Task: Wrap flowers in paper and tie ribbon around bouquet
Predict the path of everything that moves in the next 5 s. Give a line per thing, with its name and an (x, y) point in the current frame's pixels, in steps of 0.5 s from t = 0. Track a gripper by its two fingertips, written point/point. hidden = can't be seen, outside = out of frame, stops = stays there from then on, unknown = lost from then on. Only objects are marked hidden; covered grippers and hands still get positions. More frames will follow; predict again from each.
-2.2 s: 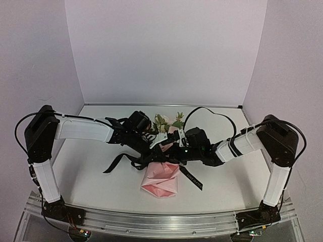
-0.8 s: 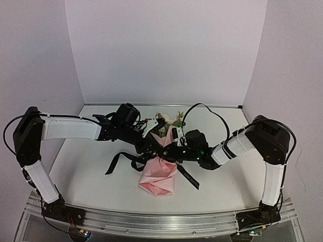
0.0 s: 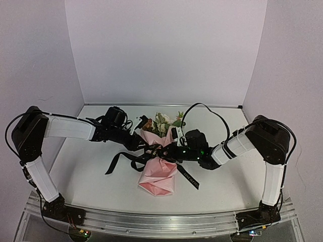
bouquet in pink paper: (160, 155) (160, 155) (160, 155) (160, 155) (160, 155) (160, 155) (158, 154) (157, 152) (156, 150) stops
black printed ribbon: (151, 161) (151, 161) (151, 161) (151, 160) (151, 159) (149, 156) (147, 157) (148, 159) (147, 158) stops
left gripper: (148, 145)/(145, 148) (149, 146)/(146, 149) (150, 147)/(147, 150) (149, 148)/(147, 151) (150, 147)/(147, 151) (152, 142)/(147, 150) (154, 149)/(151, 154) (157, 155)/(155, 159) (157, 153)/(155, 156) (156, 149)/(153, 152) (155, 147)/(152, 151)
right gripper: (157, 151)/(158, 154) (157, 150)/(158, 153) (157, 150)/(158, 153) (157, 149)/(158, 152) (157, 147)/(158, 150) (155, 144)/(156, 148) (153, 145)/(154, 149) (154, 148)/(155, 151) (153, 145)/(154, 149) stops

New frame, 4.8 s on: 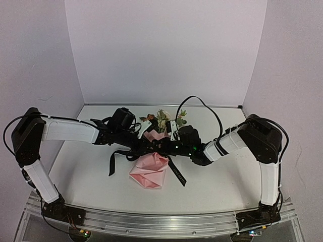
left gripper: (155, 148)/(152, 152) (154, 144)/(150, 149) (152, 142)/(149, 148) (140, 134)/(138, 137) (141, 138)/(139, 141) (144, 141)/(142, 144) (146, 142)/(143, 146) (146, 142)/(143, 146) (147, 141)/(144, 146) (150, 142)/(146, 146) (154, 139)/(151, 142)
right gripper: (152, 143)/(153, 147) (151, 143)/(152, 147) (149, 143)/(150, 147) (149, 143)/(150, 147) (148, 143)/(149, 147) (148, 143)/(149, 146) (147, 143)/(148, 146) (147, 142)/(148, 146) (147, 142)/(148, 145) (151, 145)/(152, 147) (159, 148)/(160, 150)

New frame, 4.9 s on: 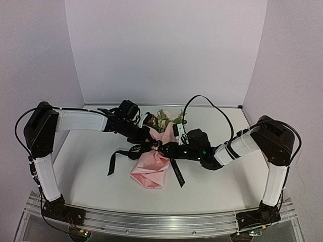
bouquet in pink paper: (157, 149) (158, 149) (158, 149) (157, 149) (156, 149) (155, 149) (153, 149) (153, 152) (155, 159) stops
black printed ribbon: (147, 155) (148, 154) (148, 154) (148, 155) (148, 154) (147, 154) (146, 154) (146, 157) (148, 164) stops
left gripper: (153, 140)/(150, 144) (158, 135)/(156, 138) (160, 136)/(157, 139) (161, 138)/(159, 141) (161, 139)/(159, 142) (160, 140)/(158, 142) (158, 139)/(156, 142) (155, 144)/(153, 147) (153, 158)/(149, 163) (153, 157)/(149, 162) (150, 155)/(147, 159)
right gripper: (158, 148)/(159, 150) (162, 147)/(163, 150) (160, 151)/(160, 154) (157, 156)/(158, 158) (155, 157)/(156, 160) (153, 155)/(154, 158) (154, 154)/(155, 157) (157, 155)/(158, 159) (161, 164)/(162, 168) (162, 163)/(164, 166) (170, 164)/(171, 167)

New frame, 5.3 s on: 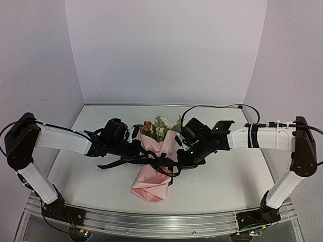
left gripper: (147, 152)/(145, 155) (138, 152)/(136, 155) (129, 152)/(127, 154) (123, 153)/(121, 155) (121, 154)/(119, 156) (119, 156)/(118, 158) (118, 155)/(117, 157) (122, 152)/(121, 154) (125, 151)/(124, 153) (127, 150)/(126, 152) (128, 149)/(127, 151)
right gripper: (178, 165)/(179, 167) (180, 165)/(182, 168) (183, 165)/(185, 168) (186, 166)/(187, 169) (188, 168)/(190, 171) (190, 169)/(191, 172) (189, 163)/(191, 166) (177, 154)/(178, 157) (184, 174)/(186, 177) (188, 162)/(190, 164) (184, 170)/(190, 176)

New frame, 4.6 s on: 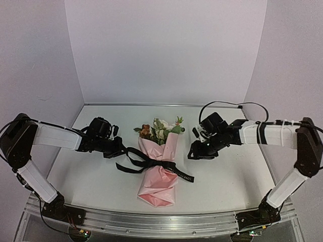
black printed ribbon: (152, 165) (152, 165) (152, 165) (156, 166) (157, 167) stops
left gripper: (127, 149)/(126, 151) (128, 149)/(127, 151) (128, 149)/(127, 151) (125, 148)/(124, 150) (122, 150)/(121, 152) (125, 148)/(124, 151) (127, 148)/(125, 151) (128, 148)/(126, 152) (132, 151)/(129, 155) (143, 154)/(140, 159) (149, 155)/(146, 159)
right gripper: (188, 156)/(190, 158) (183, 173)/(190, 180) (178, 174)/(181, 178) (185, 176)/(187, 179) (187, 178)/(189, 181) (185, 162)/(188, 165) (180, 156)/(184, 159) (174, 158)/(177, 161) stops

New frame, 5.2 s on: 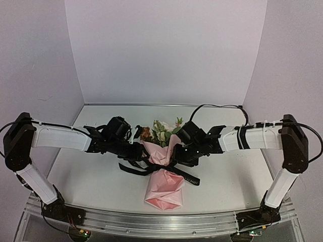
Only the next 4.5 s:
black printed ribbon: (158, 168) (159, 168) (160, 168) (160, 167) (160, 167) (161, 168) (161, 168) (163, 168) (165, 168) (166, 168)
left gripper: (149, 155)/(146, 159) (156, 158)/(152, 163) (163, 161)/(158, 166) (166, 163)/(161, 167) (167, 164)/(163, 168) stops
right gripper: (172, 159)/(175, 162) (173, 159)/(176, 162) (174, 159)/(176, 162) (175, 160)/(177, 162) (176, 161)/(178, 163) (178, 161)/(180, 163) (181, 160)/(183, 162) (190, 160)/(191, 162) (200, 160)/(201, 162) (208, 161)/(209, 163)

